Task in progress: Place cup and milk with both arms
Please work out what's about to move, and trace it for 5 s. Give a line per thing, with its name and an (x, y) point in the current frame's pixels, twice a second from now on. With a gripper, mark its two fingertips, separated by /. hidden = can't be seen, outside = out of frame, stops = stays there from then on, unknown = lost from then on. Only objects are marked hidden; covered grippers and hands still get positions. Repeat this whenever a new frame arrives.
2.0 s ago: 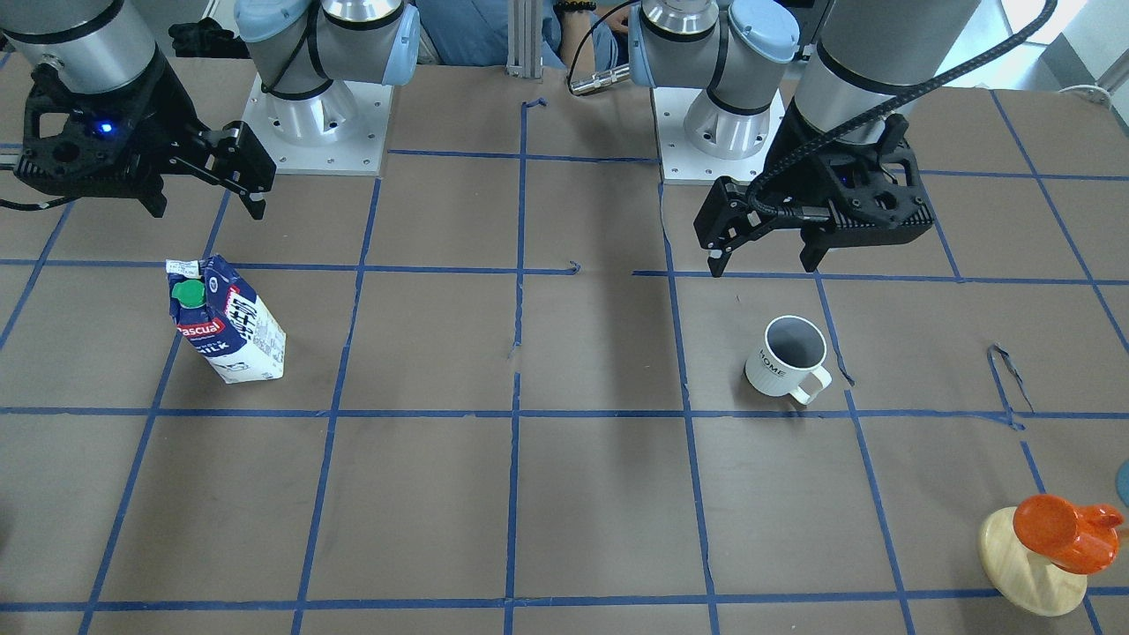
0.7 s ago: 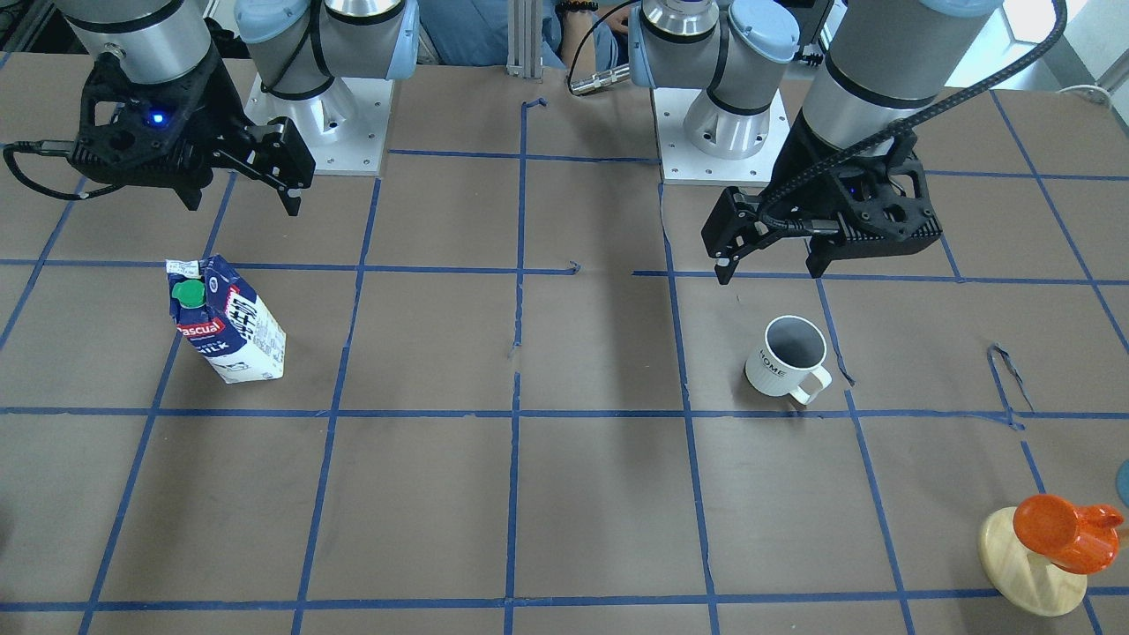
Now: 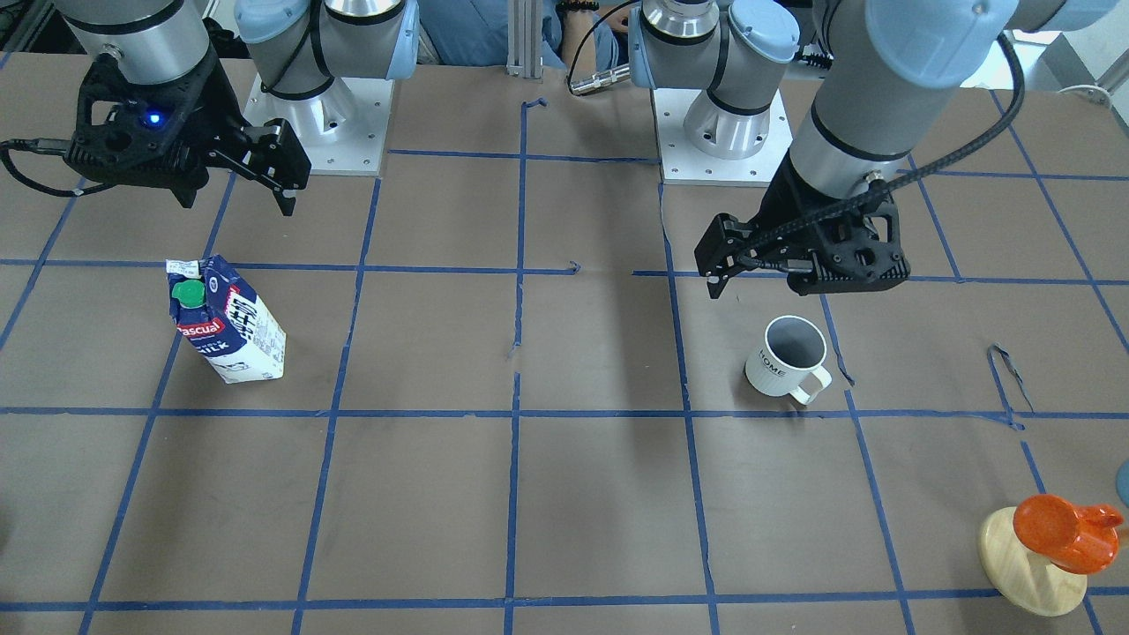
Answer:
white mug: (787, 358) (787, 358) (784, 360) (773, 367) (763, 374) (727, 372) (586, 333) (535, 328) (503, 325) stops
robot's left gripper: (800, 282)/(718, 287) (795, 326)/(726, 325) (801, 338)/(740, 336) (785, 346)/(752, 345) (773, 356)/(771, 356) (697, 360)/(694, 361) (569, 326)/(566, 326) (497, 319)/(495, 320) (487, 326)/(473, 335) (543, 322)/(485, 357) (666, 279)/(584, 295)
robot's right gripper: (286, 208)/(195, 201) (279, 209)/(187, 200) (282, 208)/(191, 200) (292, 205)/(202, 199) (292, 206)/(202, 200) (289, 208)/(200, 201) (287, 210)/(198, 203) (284, 212)/(195, 204) (279, 215)/(189, 208) (248, 241)/(160, 237) (232, 283)/(142, 284)

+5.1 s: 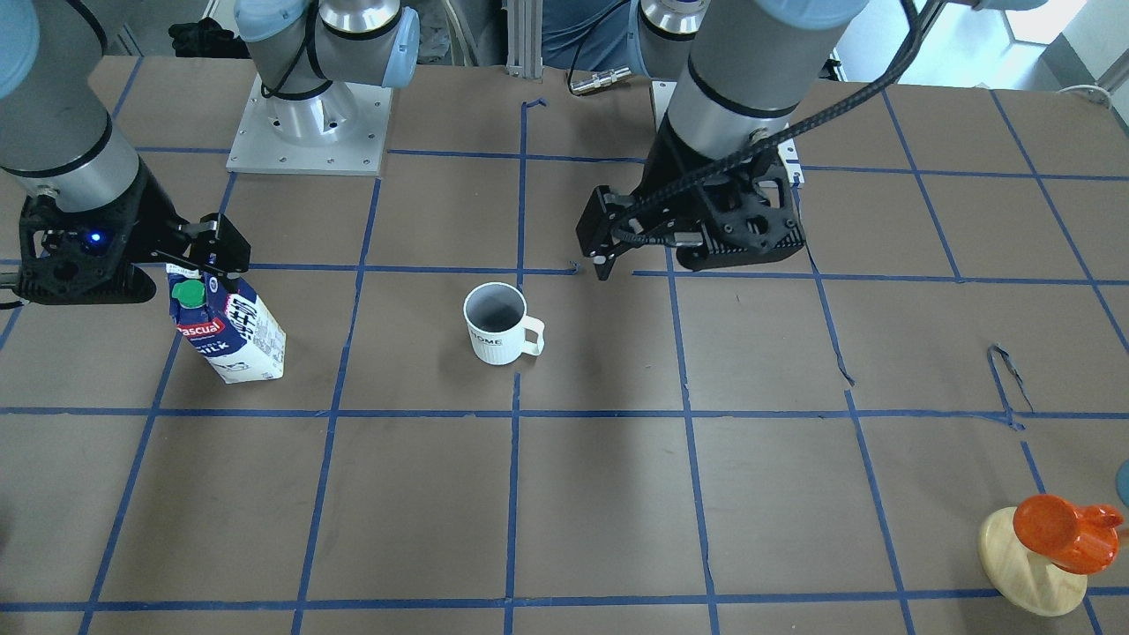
blue and white milk carton: (228, 321) (228, 321) (228, 321) (228, 321) (228, 321) (229, 324) (261, 330) (295, 336) (330, 343) (372, 339) (405, 334)
robot's left gripper: (688, 263)/(604, 273) (761, 216)/(676, 214) (812, 235)/(725, 232) (820, 244)/(733, 240) (821, 241)/(735, 238) stops
robot's right gripper: (233, 287)/(143, 290) (227, 296)/(143, 303) (232, 299)/(152, 307) (235, 297)/(157, 305) (235, 294)/(161, 301) (222, 299)/(184, 303) (218, 301)/(188, 304) (237, 310)/(206, 311) (314, 311)/(285, 311) (376, 309)/(347, 308) (407, 300)/(379, 301)

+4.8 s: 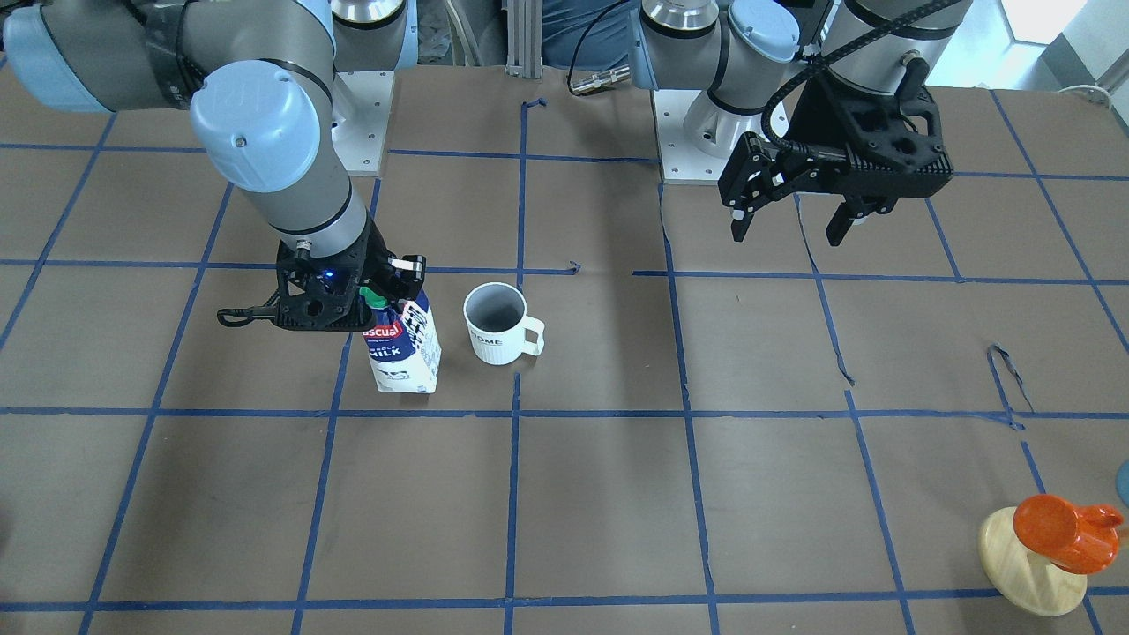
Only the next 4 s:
blue and white milk carton: (400, 335) (412, 331) (424, 327) stops
robot's right gripper: (398, 303)/(369, 303) (418, 298)/(390, 299) (426, 296)/(398, 298) (435, 297)/(387, 299) (422, 296)/(345, 298) (332, 264)/(248, 261) (289, 263)/(202, 254) (281, 256)/(193, 245) (284, 244)/(195, 235)

